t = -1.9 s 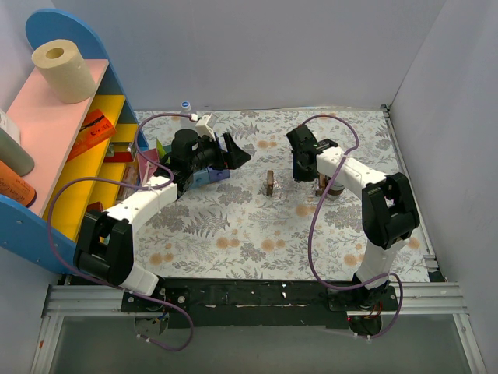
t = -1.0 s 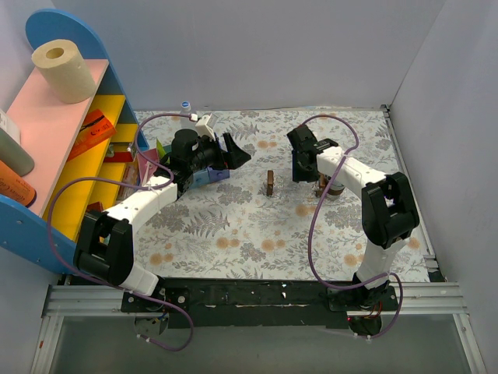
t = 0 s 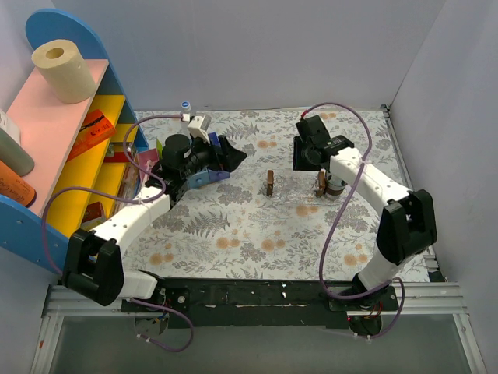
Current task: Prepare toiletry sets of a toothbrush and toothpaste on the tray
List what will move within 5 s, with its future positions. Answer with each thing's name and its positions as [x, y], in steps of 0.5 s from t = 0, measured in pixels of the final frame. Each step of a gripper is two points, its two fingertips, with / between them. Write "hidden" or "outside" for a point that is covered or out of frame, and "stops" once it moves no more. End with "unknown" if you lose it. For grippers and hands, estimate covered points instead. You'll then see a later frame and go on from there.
green toothpaste tube: [164, 155] hidden [164, 155] [164, 155] [164, 155] [164, 155] [164, 155] [164, 153] [167, 147] [179, 145] [209, 151]
robot's left gripper: [226, 150]/[245, 153] [173, 137]/[200, 136] [144, 147]/[171, 142] [147, 150]/[169, 145] [153, 151]/[166, 148] [155, 149]/[164, 146] [154, 145]/[159, 144] [156, 144]/[157, 144] [154, 135]/[155, 135] [170, 136]/[171, 136] [201, 141]/[201, 141]
robot's right gripper: [296, 167]/[305, 167] [297, 152]/[306, 152] [296, 159]/[305, 158] [293, 159]/[302, 158] [290, 160]/[299, 160] [288, 164]/[296, 164] [288, 165]/[296, 164] [288, 165]/[296, 164] [292, 160]/[300, 159] [289, 148]/[296, 146] [257, 148]/[262, 143]

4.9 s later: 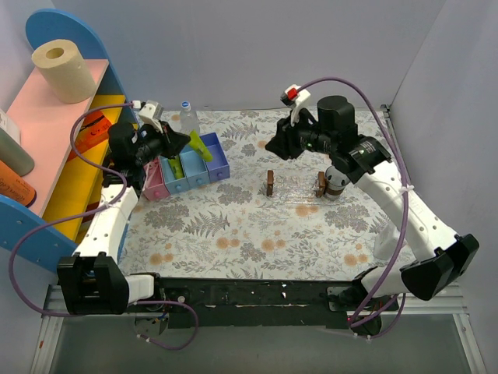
green toothpaste tube: [200, 146] [242, 170] [247, 176] [248, 179] [249, 181] [251, 181] [257, 178] [263, 175] [276, 171] [291, 167] [306, 163]
robot's left gripper: [190, 137]/[191, 137] [230, 156]/[230, 156] [235, 161]/[236, 161] [237, 163]/[237, 164] [238, 165]/[238, 165] [238, 165]/[238, 165] [236, 160]/[238, 164] [223, 142]/[238, 154] [205, 136]/[227, 141] [199, 137]/[223, 140] [200, 138]/[224, 141]
robot's right gripper: [265, 146]/[271, 141] [246, 155]/[249, 148] [245, 164]/[247, 157] [239, 162]/[240, 159] [238, 165]/[239, 161] [238, 165]/[238, 165] [238, 169]/[238, 169] [252, 164]/[252, 164] [284, 147]/[284, 147] [304, 144]/[304, 144] [313, 147]/[313, 147]

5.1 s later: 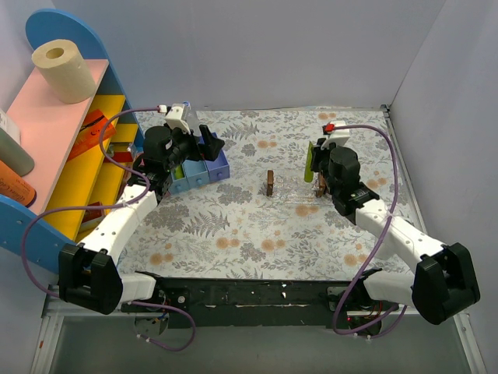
green toothpaste tube: [310, 162] [311, 163] [311, 165] [311, 170] [311, 173] stops
robot's left gripper: [201, 138]/[224, 141] [202, 139]/[225, 142] [202, 139]/[225, 142] [203, 140]/[226, 143] [203, 140]/[226, 143] [203, 140]/[226, 143] [203, 140]/[226, 143] [203, 140]/[226, 143] [203, 140]/[226, 143] [192, 140]/[218, 140] [171, 152]/[191, 148]
robot's right gripper: [314, 147]/[314, 147] [315, 148]/[315, 148] [315, 151]/[315, 151] [317, 157]/[317, 157] [317, 160]/[317, 160] [317, 161]/[317, 161] [314, 162]/[317, 161] [308, 163]/[322, 162] [305, 159]/[324, 158] [310, 152]/[332, 151] [317, 144]/[338, 142]

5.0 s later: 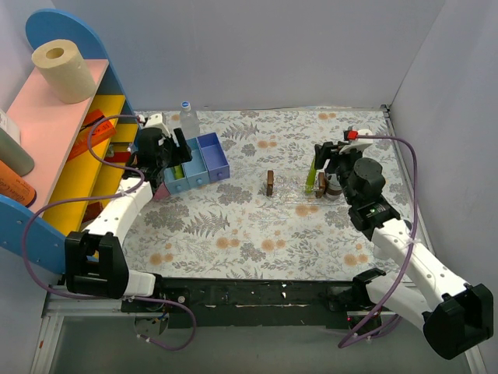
robot's left gripper: [170, 154]/[189, 149] [169, 163]/[177, 161] [171, 172]/[177, 170] [170, 175]/[176, 173] [173, 176]/[180, 173] [170, 173]/[179, 170] [171, 173]/[178, 171] [173, 172]/[175, 172] [170, 164]/[173, 163] [170, 174]/[178, 171] [174, 174]/[178, 173]
robot's right gripper: [317, 144]/[338, 142] [320, 149]/[338, 145] [320, 158]/[337, 153] [319, 161]/[336, 156] stops

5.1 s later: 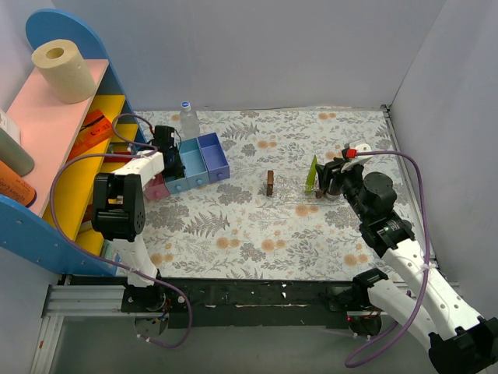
green toothpaste tube: [176, 166] [176, 166] hidden hidden hidden hidden [174, 158] [188, 149] [230, 148] [251, 164] [256, 167]
robot's left gripper: [175, 174]/[178, 173] [173, 167]/[173, 167] [172, 166]/[174, 165] [172, 176]/[178, 174] [175, 176]/[177, 175] [175, 175]/[176, 175] [171, 162]/[172, 162] [178, 151]/[179, 151] [228, 157]/[229, 158] [246, 173]/[247, 174] [249, 175]/[250, 176]
robot's right gripper: [317, 164]/[334, 158] [317, 164]/[333, 158] [316, 164]/[332, 159] [316, 166]/[333, 161] [317, 166]/[334, 161] [317, 167]/[333, 161] [315, 167]/[332, 162] [306, 162]/[322, 155] [285, 149]/[299, 141] [266, 152]/[276, 149] [262, 155]/[264, 154]

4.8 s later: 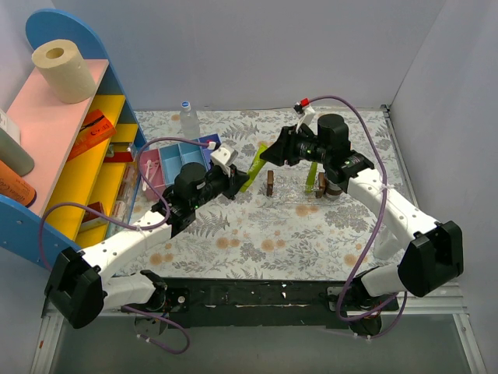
green toothpaste tube: [255, 167] [256, 168] [257, 170] [256, 177] [255, 178] [256, 175] [279, 158] [292, 162] [296, 164] stops
robot's left gripper: [248, 175]/[249, 176] [247, 174]/[251, 177] [239, 163]/[257, 180] [255, 179]/[261, 196] [259, 186]/[261, 192] [258, 182]/[262, 195] [229, 154]/[249, 166] [198, 148]/[225, 149] stops
robot's right gripper: [260, 155]/[268, 152] [261, 153]/[261, 153] [262, 156]/[262, 156] [260, 164]/[260, 164] [260, 164]/[260, 164] [260, 162]/[260, 162] [286, 148]/[286, 148] [297, 154]/[297, 154] [302, 152]/[302, 152] [300, 156]/[300, 156] [300, 155]/[300, 155]

